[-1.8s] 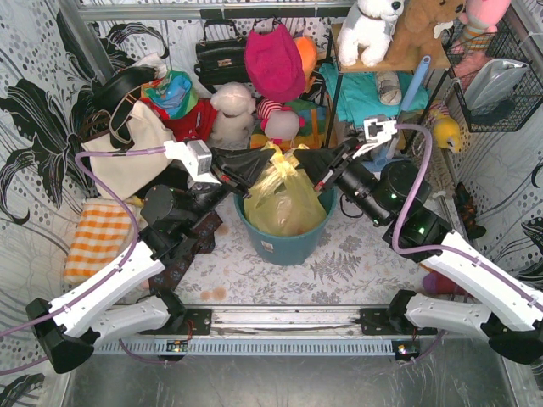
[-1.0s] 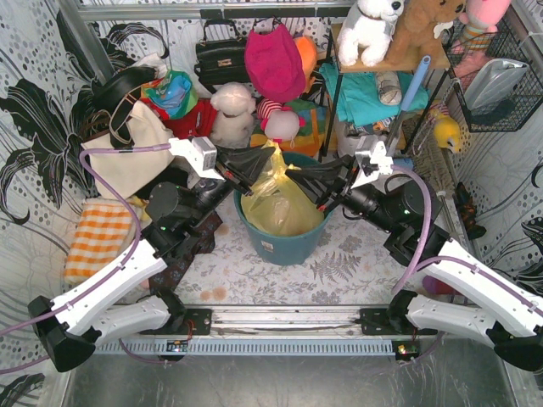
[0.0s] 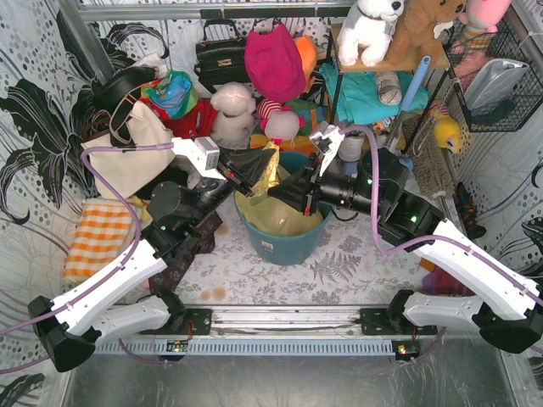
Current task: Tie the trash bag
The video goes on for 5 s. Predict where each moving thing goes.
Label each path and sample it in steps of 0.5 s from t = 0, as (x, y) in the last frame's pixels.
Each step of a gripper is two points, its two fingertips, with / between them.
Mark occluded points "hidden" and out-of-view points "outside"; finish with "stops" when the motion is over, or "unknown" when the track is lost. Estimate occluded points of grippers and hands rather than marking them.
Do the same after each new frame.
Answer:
robot's left gripper: (273, 147)/(273, 147) (273, 147)/(273, 147) (276, 150)/(276, 150) (276, 150)/(276, 150) (277, 153)/(277, 153) (276, 154)/(276, 154) (252, 141)/(271, 156) (254, 144)/(275, 152) (263, 158)/(266, 159) (270, 162)/(270, 162) (271, 166)/(271, 166)
robot's right gripper: (268, 190)/(268, 190) (268, 196)/(268, 196) (268, 185)/(268, 185) (262, 193)/(262, 193) (269, 175)/(269, 175) (276, 167)/(276, 167) (285, 164)/(285, 164) (278, 175)/(278, 175) (278, 183)/(278, 183) (270, 187)/(270, 187) (277, 173)/(277, 173)

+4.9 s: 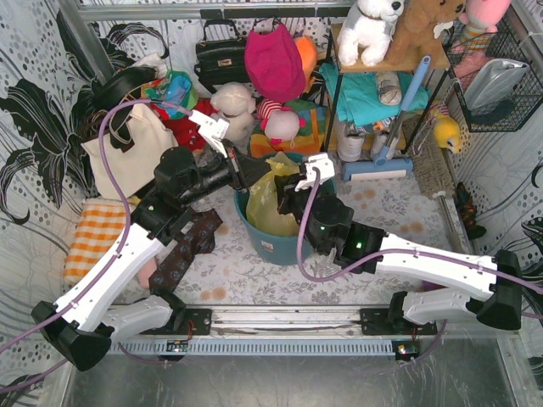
yellow trash bag: (279, 197) (279, 198) (279, 200) (278, 200) (276, 198) (280, 198) (281, 198) (282, 195) (282, 192) (283, 185) (283, 183)
robot's left gripper: (271, 165)/(271, 165) (268, 176)/(268, 176) (272, 191)/(272, 191) (263, 190)/(267, 191) (241, 167)/(252, 174) (254, 176)/(267, 181) (255, 175)/(268, 181) (251, 150)/(263, 167) (258, 142)/(272, 163) (253, 135)/(268, 157) (258, 144)/(267, 150)
robot's right gripper: (276, 175)/(276, 175) (284, 167)/(284, 167) (277, 172)/(277, 172) (268, 181)/(268, 181) (268, 183)/(268, 183) (283, 176)/(283, 176) (287, 170)/(287, 170) (283, 146)/(283, 146) (266, 137)/(266, 137) (260, 122)/(260, 122) (267, 108)/(267, 108)

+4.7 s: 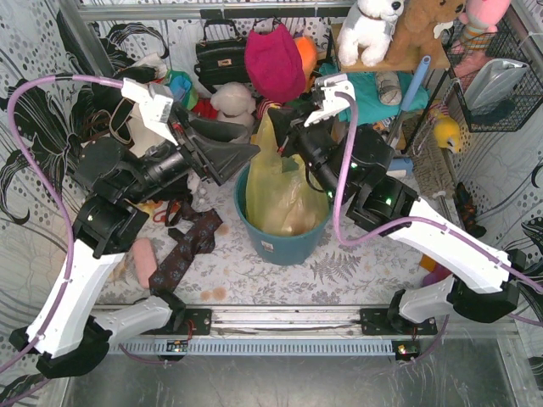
robot's left gripper: (244, 127)/(258, 144) (267, 151)/(275, 152) (263, 143)/(271, 140) (268, 140)/(277, 134) (276, 150)/(287, 144) (289, 156)/(300, 151) (293, 154)/(293, 154) (285, 141)/(285, 141) (310, 116)/(310, 116) (338, 136)/(338, 136) (350, 125)/(350, 125)
robot's right gripper: (271, 109)/(271, 109) (275, 103)/(275, 103) (280, 108)/(280, 108) (284, 113)/(284, 113) (283, 113)/(283, 113) (284, 113)/(284, 113) (285, 112)/(285, 112) (276, 113)/(276, 113) (233, 67)/(233, 67) (244, 101)/(244, 101) (221, 76)/(221, 76)

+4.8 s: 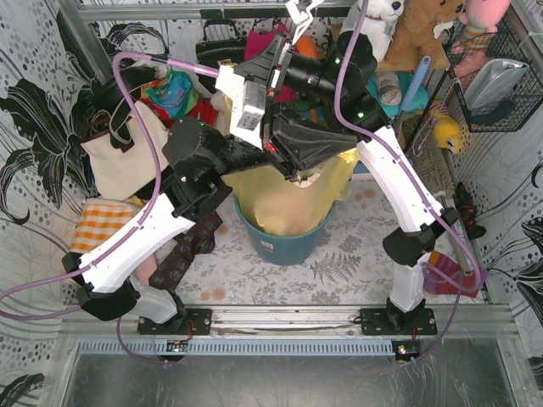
robot's left gripper: (350, 135)/(350, 135) (350, 118)/(350, 118) (308, 143)/(308, 145) (240, 101)/(270, 128) (227, 101)/(256, 117) (263, 109)/(266, 113) (260, 113)/(260, 113) (260, 113)/(260, 113) (258, 112)/(258, 112) (235, 108)/(235, 108) (238, 126)/(238, 126)
robot's right gripper: (226, 72)/(226, 72) (217, 92)/(217, 92) (249, 99)/(249, 99) (254, 94)/(254, 94) (249, 97)/(249, 97) (247, 102)/(247, 102) (282, 108)/(298, 98) (327, 140)/(348, 125) (336, 141)/(336, 141) (315, 74)/(315, 74) (320, 120)/(320, 120)

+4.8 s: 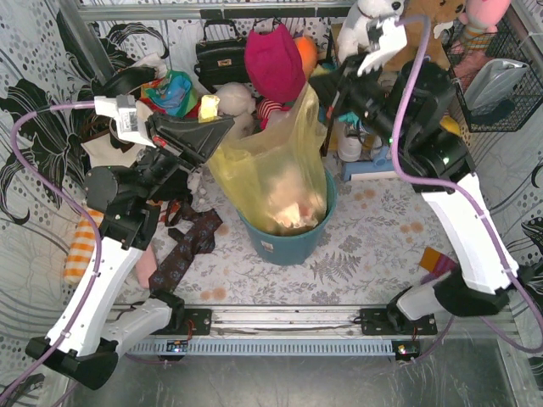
yellow trash bag: (272, 170) (278, 176) (281, 181) (282, 181) (282, 182) (283, 183) (283, 184) (283, 188) (281, 193) stops
robot's left gripper: (229, 117)/(229, 117) (238, 119)/(243, 125) (208, 69)/(220, 87) (304, 118)/(319, 135) (310, 123)/(333, 143) (317, 125)/(337, 150) (321, 127)/(330, 139) (324, 135)/(324, 135) (318, 167)/(318, 167) (321, 179)/(321, 179) (319, 180)/(319, 180)
robot's right gripper: (312, 77)/(312, 77) (323, 118)/(323, 118) (326, 107)/(326, 107) (325, 109)/(325, 109) (320, 117)/(320, 117) (322, 124)/(322, 124) (320, 129)/(320, 129) (316, 131)/(321, 126) (281, 119)/(292, 103) (228, 145)/(237, 129) (238, 143)/(247, 127)

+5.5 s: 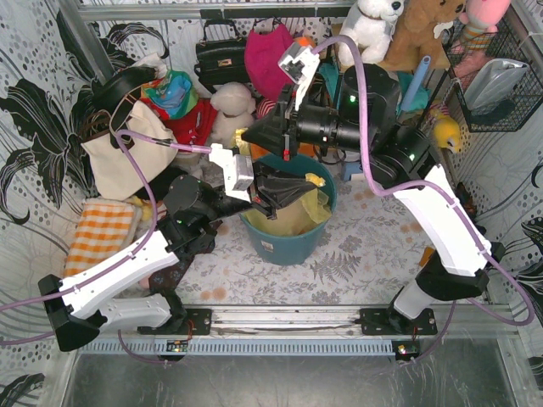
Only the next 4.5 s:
robot's left gripper: (319, 180)/(319, 180) (289, 163)/(289, 163) (272, 152)/(272, 152) (267, 148)/(267, 148) (268, 149)/(268, 149) (274, 150)/(274, 150) (275, 148)/(275, 148) (278, 151)/(278, 151) (256, 140)/(278, 157) (207, 120)/(232, 122)
robot's right gripper: (244, 134)/(244, 134) (274, 133)/(274, 133) (294, 144)/(294, 144) (277, 166)/(277, 166) (273, 190)/(273, 190) (271, 193)/(271, 193) (264, 197)/(264, 197) (269, 179)/(269, 179) (273, 174)/(273, 174) (273, 173)/(273, 173)

